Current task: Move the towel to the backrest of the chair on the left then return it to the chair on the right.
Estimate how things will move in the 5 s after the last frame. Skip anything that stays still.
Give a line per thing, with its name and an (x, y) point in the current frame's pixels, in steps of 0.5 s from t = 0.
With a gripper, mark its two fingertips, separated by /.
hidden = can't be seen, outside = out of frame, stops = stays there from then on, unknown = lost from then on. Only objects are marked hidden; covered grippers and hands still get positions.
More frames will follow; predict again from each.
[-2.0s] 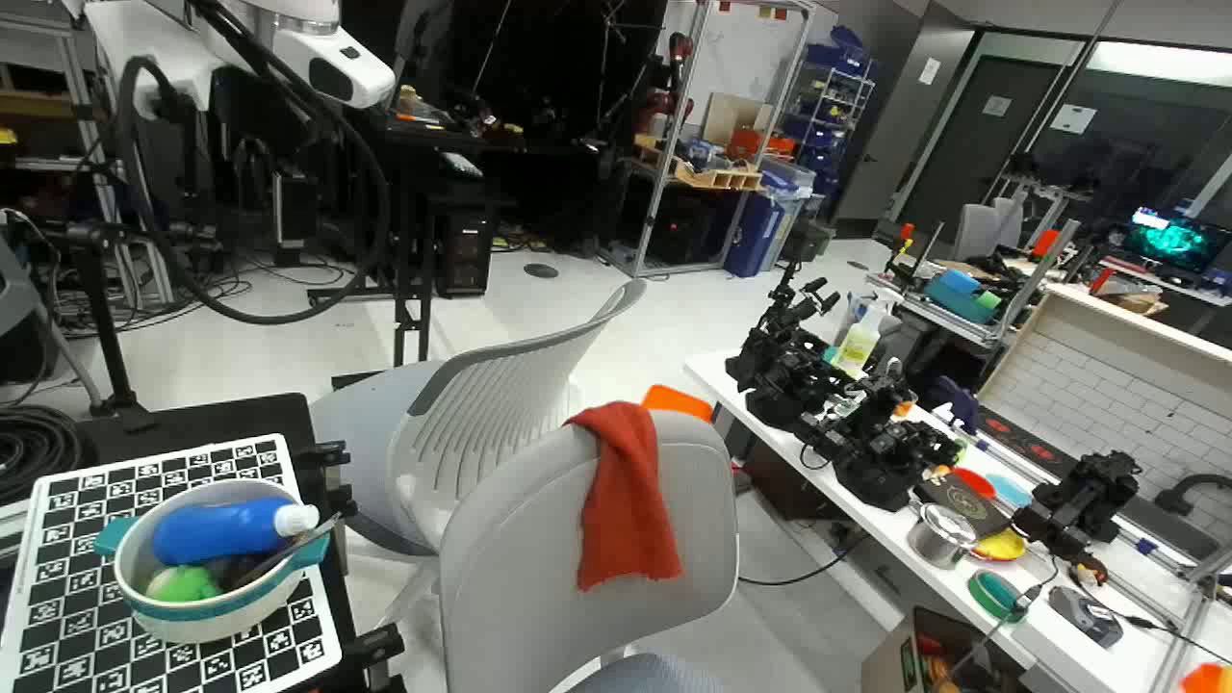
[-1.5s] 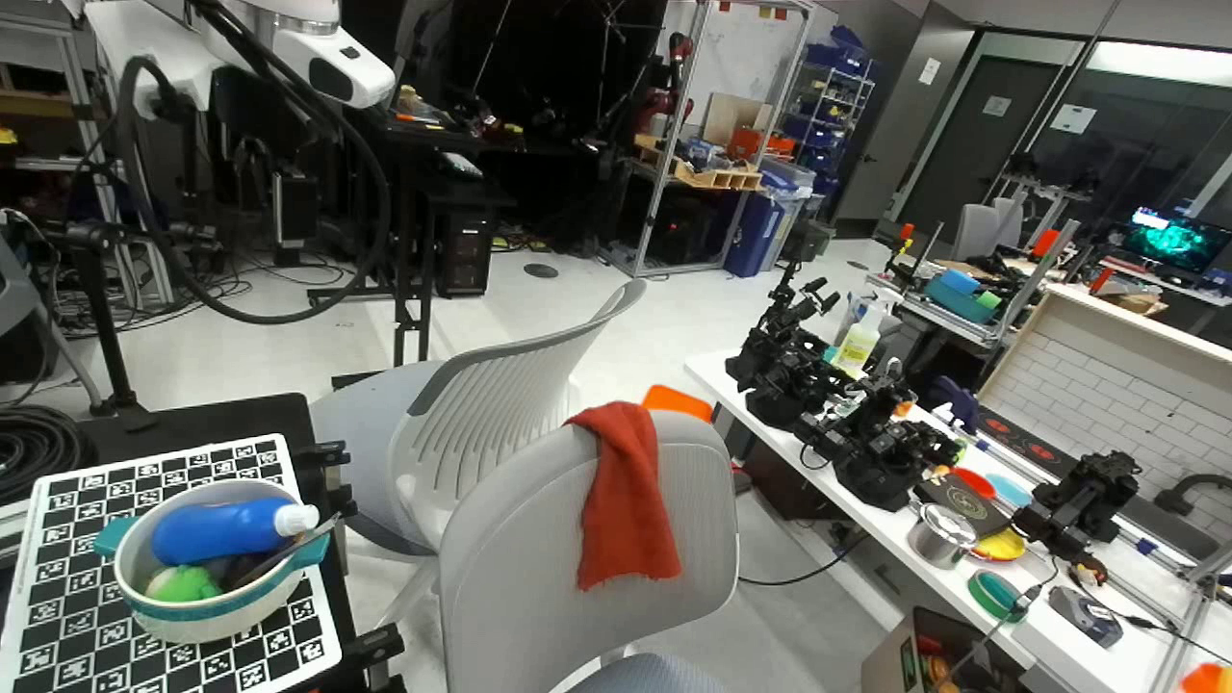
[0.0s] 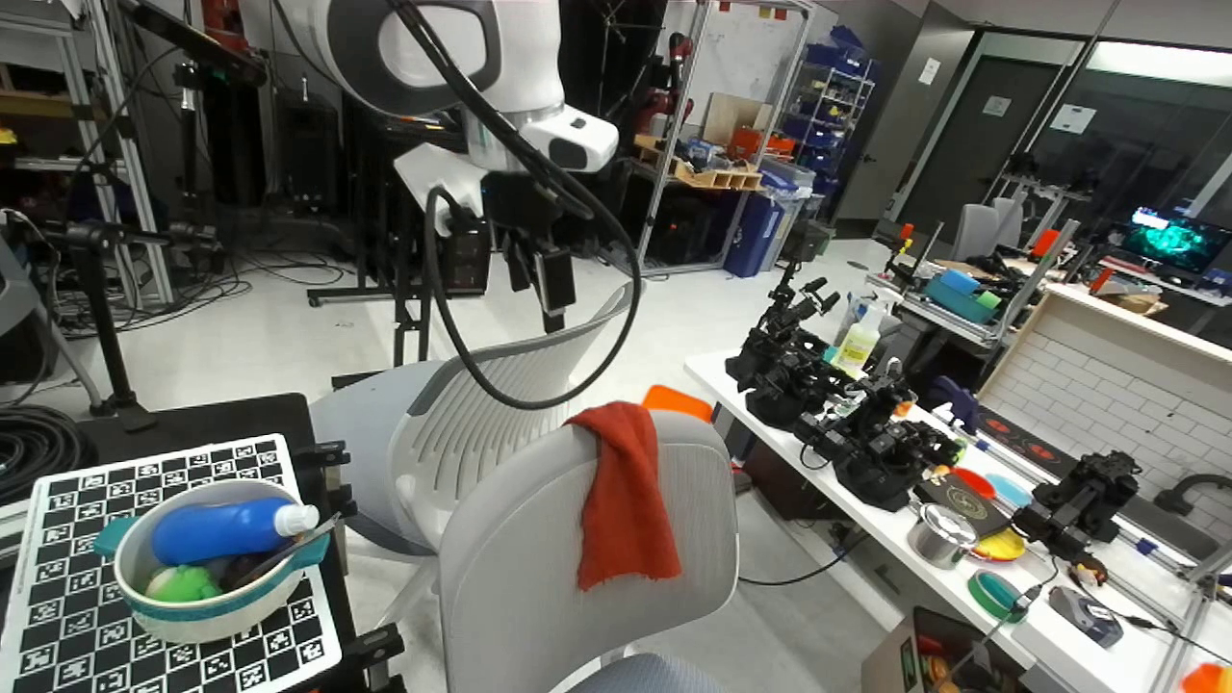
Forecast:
red towel: (624, 491) (624, 491) (624, 491) (626, 493) (626, 470) (632, 375) (635, 284) (634, 208) (630, 250) (612, 294) (594, 318)
gripper: (554, 328)/(523, 291) (602, 396)/(581, 354) (604, 427)/(591, 384) (602, 437)/(596, 410) (607, 410)/(604, 403) (618, 308)/(616, 304) (617, 201)/(615, 197) (614, 120)/(611, 117) (621, 177)/(618, 174) (603, 237)/(601, 233) (591, 260)/(586, 252)

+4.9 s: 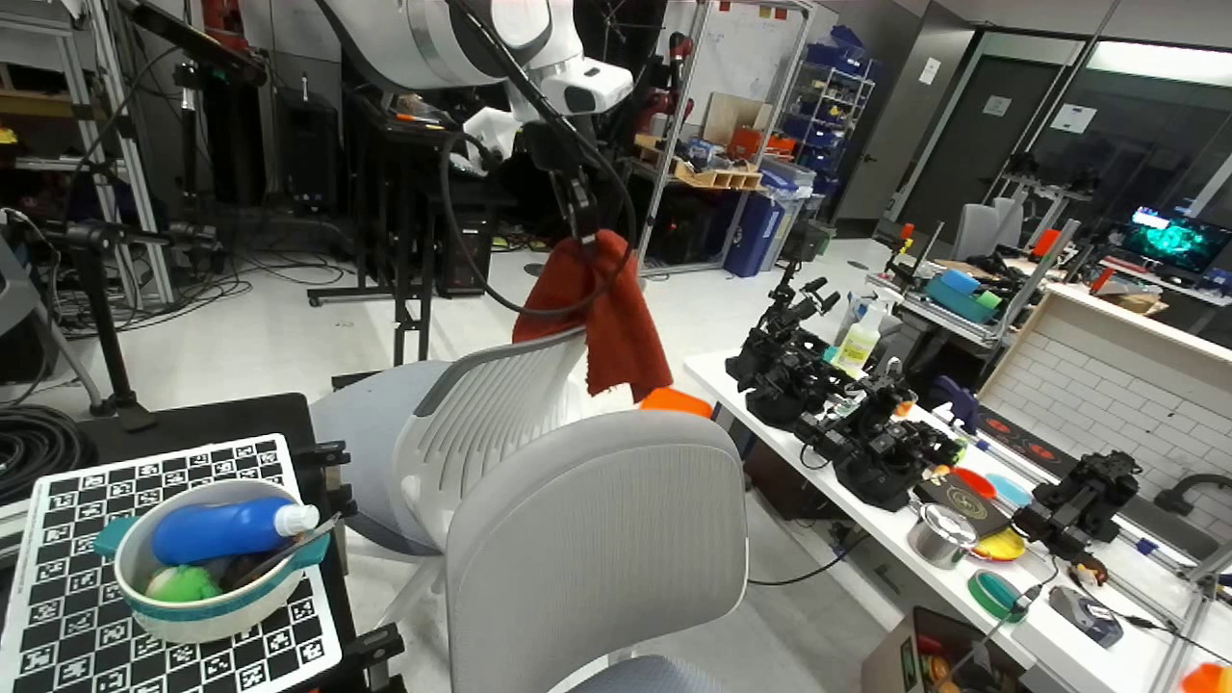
red towel: (595, 314) (591, 346) (591, 346) (591, 346) (591, 346) (591, 346) (593, 348) (609, 348) (634, 349) (660, 350) (685, 350)
gripper: (592, 256)/(588, 251) (591, 266)/(579, 245) (588, 255)/(572, 228) (586, 260)/(571, 232) (591, 294)/(579, 265) (597, 310)/(589, 285) (604, 310)/(602, 301) (622, 299)/(622, 297) (676, 231)/(675, 229) (732, 187)/(732, 185) (711, 248)/(711, 246)

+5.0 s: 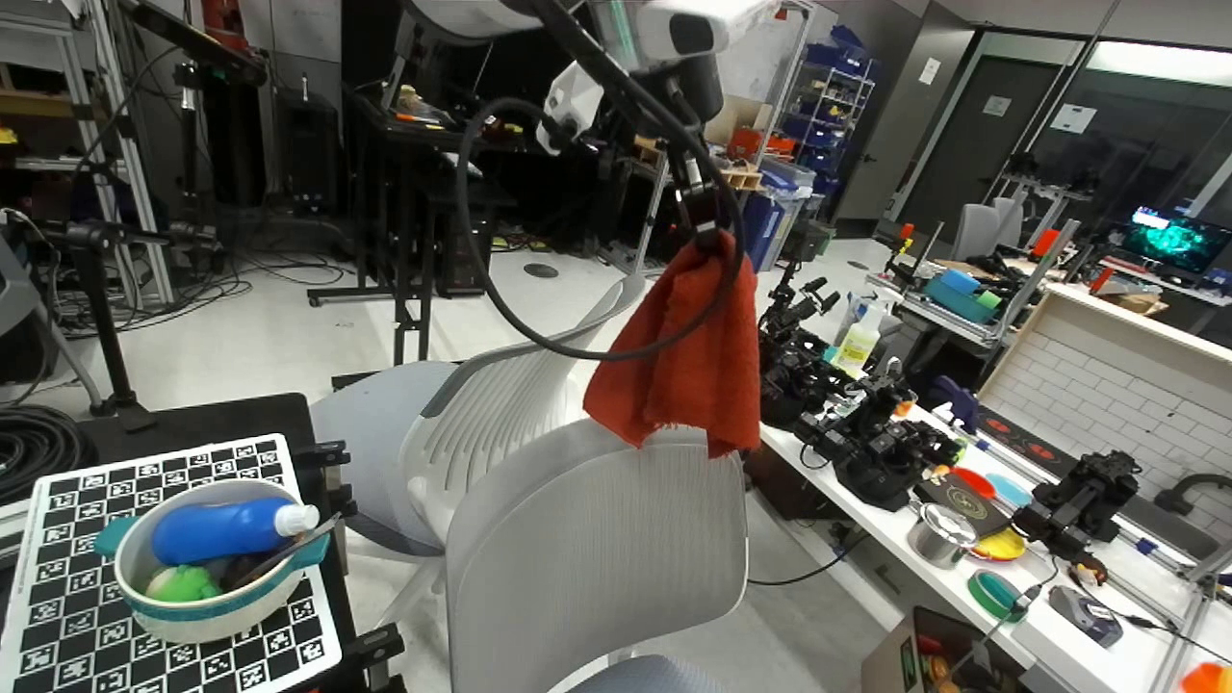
red towel: (685, 350) (661, 324) (649, 329) (644, 347) (633, 368) (614, 407) (616, 461) (618, 483) stops
gripper: (711, 248)/(711, 246) (677, 229)/(676, 228) (664, 248)/(664, 246) (679, 259)/(678, 257) (652, 277)/(651, 276) (631, 305)/(631, 304) (633, 324)/(632, 321) (629, 332)/(621, 313) (600, 291)/(587, 260) (499, 275)/(490, 235) (493, 275)/(485, 234)

